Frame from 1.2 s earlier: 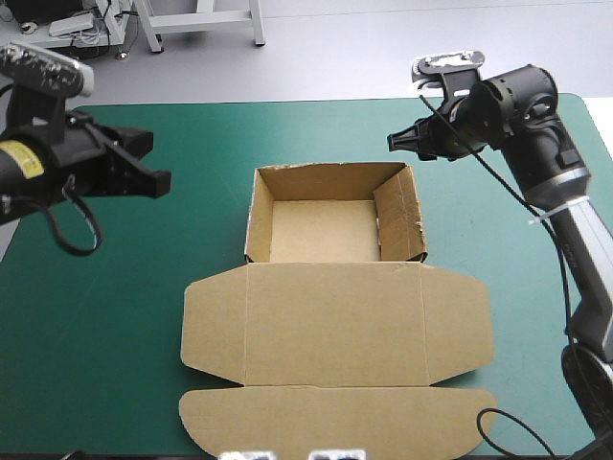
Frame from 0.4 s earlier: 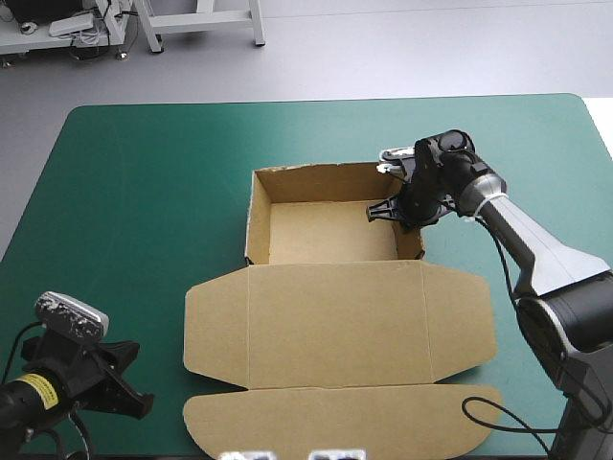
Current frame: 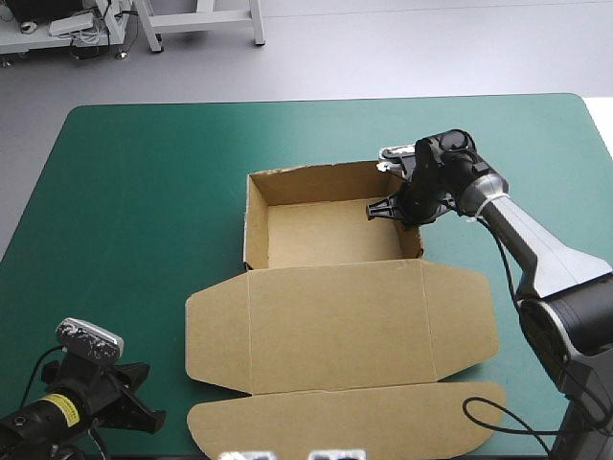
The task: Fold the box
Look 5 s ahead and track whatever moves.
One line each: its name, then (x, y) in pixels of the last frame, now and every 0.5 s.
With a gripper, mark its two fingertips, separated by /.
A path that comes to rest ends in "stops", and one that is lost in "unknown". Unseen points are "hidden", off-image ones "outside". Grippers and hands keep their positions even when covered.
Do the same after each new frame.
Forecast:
open cardboard box: (341, 318) (438, 293) (536, 285) (533, 293) (529, 297) (525, 295) stops
right gripper: (399, 221)/(410, 224) (500, 195)/(511, 198) outside outside outside outside outside (528, 280)/(555, 231) (512, 330)/(540, 285) (496, 381)/(525, 340) (487, 412)/(515, 373)

